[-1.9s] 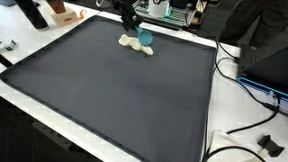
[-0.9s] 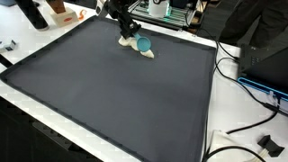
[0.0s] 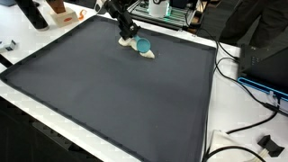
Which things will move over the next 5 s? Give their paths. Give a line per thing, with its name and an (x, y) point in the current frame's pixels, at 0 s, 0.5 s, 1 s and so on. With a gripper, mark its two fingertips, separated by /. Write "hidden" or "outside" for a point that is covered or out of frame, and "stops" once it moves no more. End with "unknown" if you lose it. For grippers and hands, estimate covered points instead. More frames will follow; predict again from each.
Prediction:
teal measuring scoop: (142, 44) (142, 44) (142, 44) (142, 44) (142, 43) (143, 43) (144, 39) (146, 31) (146, 20) (145, 9) (146, 2)
gripper: (134, 39)/(136, 36) (133, 38)/(136, 36) (134, 38)/(136, 36) (134, 38)/(137, 35) (134, 38)/(137, 35) (134, 37)/(137, 35) (137, 33)/(140, 30) (138, 23)/(143, 20) (138, 8)/(143, 6) outside outside

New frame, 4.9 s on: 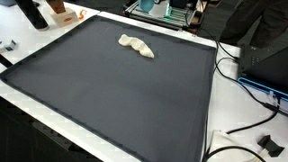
teal measuring scoop: (146, 2) (145, 2) (128, 11) (116, 17) (111, 9) (110, 10) (109, 12) (109, 16) (109, 27) (115, 30) (121, 33)
gripper: outside outside outside/(128, 1) (114, 6)/(116, 14) (113, 0)/(114, 11) (115, 4)/(117, 15) (116, 8)/(119, 19) (111, 9)/(115, 21) (114, 21)/(119, 31) (118, 24)/(125, 34) (123, 22)/(131, 31)

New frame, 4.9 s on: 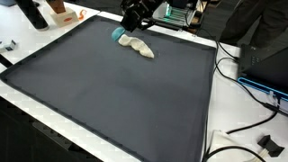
teal measuring scoop: (120, 32) (126, 34) (132, 35) (137, 35) (140, 33) (143, 31) (142, 30) (139, 29) (135, 30) (131, 30) (123, 32)
gripper: (122, 22)/(130, 31) (126, 20)/(136, 27) (129, 22)/(140, 26) (132, 22)/(143, 23) (133, 21)/(143, 19) (135, 20)/(145, 17) (134, 19)/(142, 14) (131, 21)/(138, 15) (127, 21)/(133, 16) (124, 23)/(128, 17) (117, 24)/(121, 20)

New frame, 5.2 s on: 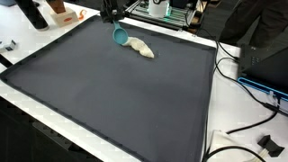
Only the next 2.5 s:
teal measuring scoop: (119, 34) (117, 38) (120, 33) (122, 27) (127, 21) (133, 14)
gripper: (114, 25)/(117, 22) (113, 27)/(115, 27) (118, 27)/(122, 29) (119, 15)/(124, 18) (125, 5)/(130, 8) outside/(136, 2)

